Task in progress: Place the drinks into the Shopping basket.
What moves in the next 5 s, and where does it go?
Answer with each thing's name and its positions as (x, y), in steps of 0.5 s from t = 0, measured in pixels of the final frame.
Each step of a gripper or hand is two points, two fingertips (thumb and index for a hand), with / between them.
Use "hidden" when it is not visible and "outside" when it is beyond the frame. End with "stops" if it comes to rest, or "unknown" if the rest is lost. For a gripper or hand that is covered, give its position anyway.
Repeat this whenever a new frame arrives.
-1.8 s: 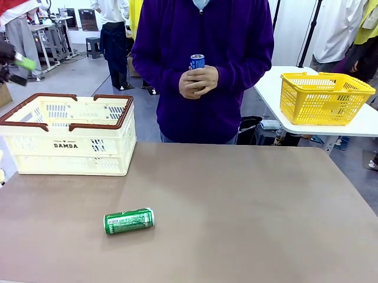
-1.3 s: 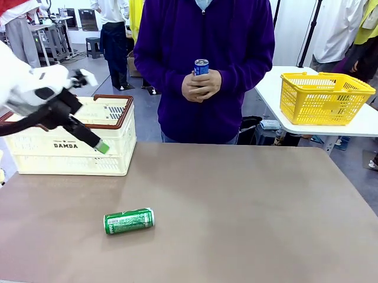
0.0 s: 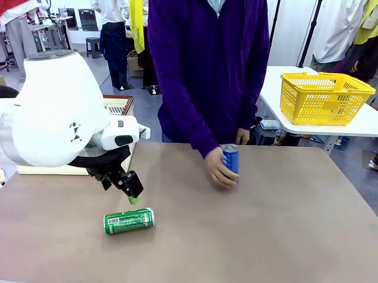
green soda can with barcode: (129, 221) (129, 221) (129, 221) (129, 221) (129, 221) (129, 228) (119, 214) (93, 187) (68, 160) (63, 152) (69, 149)
blue drink can: (230, 165) (239, 171) (247, 177) (251, 180) stops
hand on the left: (224, 156)/(239, 177) (207, 146)/(217, 160) (189, 136)/(195, 143) (153, 145)/(149, 151) outside outside outside outside outside outside (172, 145)/(168, 151)
hand on the right: (237, 143)/(243, 146) (235, 143)/(241, 148) (233, 144)/(238, 150) (223, 144)/(228, 151) (217, 143)/(222, 147) (217, 143)/(223, 149) (220, 144)/(225, 150) (227, 143)/(232, 148) (234, 143)/(238, 146) (239, 143)/(244, 147) (241, 144)/(245, 149)
robot's left gripper: (134, 200)/(110, 186) (117, 201)/(114, 178) (100, 216)/(116, 188) (111, 216)/(125, 188) (113, 234)/(125, 210) (122, 242)/(130, 218) (127, 238)/(131, 222) (124, 236)/(128, 222) (83, 181)/(83, 167) (72, 176)/(72, 162) (78, 166)/(72, 155)

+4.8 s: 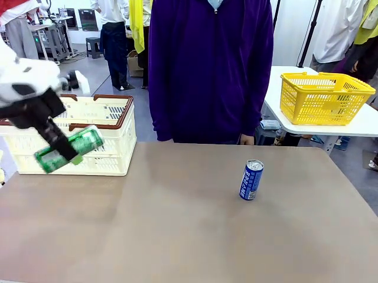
green soda can with barcode: (69, 149) (69, 148) (69, 149) (51, 99) (47, 71) (50, 83) (53, 98) (57, 113) (61, 128) hidden hidden
robot's left gripper: (78, 168)/(72, 156) (78, 166)/(72, 155) (79, 164)/(72, 154) (68, 111)/(56, 106) (61, 77)/(48, 77) (64, 90)/(51, 91) (67, 101)/(54, 102) (70, 130)/(57, 131) (76, 134)/(64, 135) (77, 131)/(57, 132) (71, 106)/(48, 108)

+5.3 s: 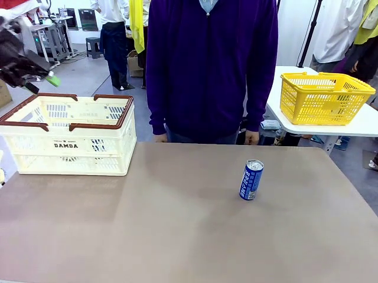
green and white Chilsung can: hidden hidden hidden hidden hidden (335, 77) (303, 87) (250, 103) (205, 120) (182, 150) (153, 189)
hand on the left: (167, 142)/(163, 149) (167, 142)/(163, 150) (168, 143)/(164, 150) (169, 144)/(165, 151) (169, 144)/(165, 151) (172, 143)/(168, 151) (181, 135)/(178, 145) (194, 122)/(193, 136) (203, 115)/(202, 131) (188, 146)/(180, 160) (172, 187)/(150, 194)
hand on the right: (246, 142)/(251, 144) (260, 124)/(263, 131) (287, 100)/(289, 111) (335, 79)/(343, 88) (336, 93)/(344, 98) (339, 80)/(345, 77) (307, 82)/(310, 82) (250, 94)/(253, 105) (204, 104)/(207, 124) outside (238, 143)/(243, 145)
robot's left gripper: (58, 86)/(39, 92) outside/(1, 112) outside/(4, 108) outside/(4, 111) stops
robot's right gripper: outside outside outside outside outside outside/(373, 119) (316, 145)/(286, 130) (304, 139)/(274, 126) (280, 149)/(251, 142) (284, 161)/(256, 155) outside

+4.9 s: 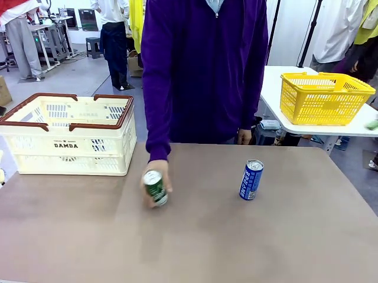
blue drink can: (251, 180) (251, 180) (251, 180) (251, 180) (251, 180) (251, 180) (251, 180) (250, 180) (256, 163) (266, 141) (259, 144)
green and white Chilsung can: (155, 188) (145, 194) (135, 200) stops
hand on the left: (171, 190)/(148, 198) (176, 172)/(161, 180) (180, 153)/(174, 162) (168, 147)/(163, 155) (151, 144)/(146, 151) outside outside (154, 144)/(150, 151) outside outside (175, 145)/(171, 151)
hand on the right: (239, 143)/(244, 144) (235, 143)/(240, 147) (232, 144)/(237, 150) (225, 144)/(230, 150) (217, 143)/(222, 149) (221, 143)/(226, 148) (219, 144)/(224, 150) (220, 144)/(225, 150) outside outside outside
robot's right gripper: (377, 160)/(357, 130) outside (331, 154)/(306, 130) (282, 162)/(250, 158) (269, 168)/(239, 166) (263, 177)/(235, 174) (262, 177)/(235, 174) (259, 178)/(242, 176) (263, 175)/(246, 173) (280, 138)/(259, 131) (278, 143)/(257, 137)

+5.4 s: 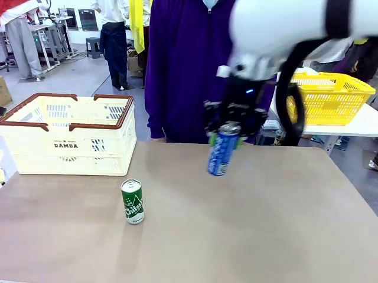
blue drink can: (223, 149) (182, 170) (161, 179) (161, 179) (166, 181) stops
hand on the left: (165, 143)/(161, 150) (156, 139)/(153, 145) (151, 136)/(149, 141) outside outside outside outside outside outside outside outside
hand on the right: (239, 144)/(245, 151) outside (247, 132)/(250, 135) (255, 127)/(259, 131) outside outside outside outside outside outside outside
robot's left gripper: outside/(5, 112) outside/(5, 112) outside/(5, 112) outside/(5, 112) outside/(5, 112) outside/(4, 112) outside/(4, 112) outside/(4, 112) outside/(4, 112) outside/(4, 111) (83, 61)/(75, 92)
robot's right gripper: (234, 148)/(213, 145) (192, 171)/(174, 174) (166, 173)/(149, 176) (170, 176)/(154, 178) (174, 172)/(154, 177) (191, 144)/(161, 147) (315, 130)/(289, 103) (341, 139)/(348, 104) (334, 140)/(344, 108) stops

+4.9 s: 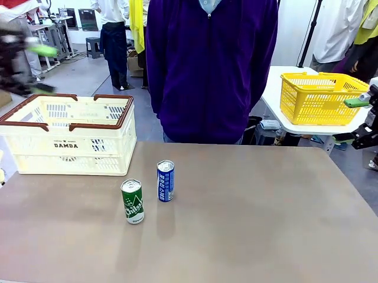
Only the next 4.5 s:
robot's left gripper: (48, 57)/(50, 90) (168, 128)/(142, 143) (186, 144)/(158, 151) (186, 149)/(158, 152) (178, 156)/(149, 155) (180, 160)/(151, 159) (179, 180)/(151, 179) (181, 181)/(153, 179) (177, 183)/(157, 181) (170, 182)/(164, 182)

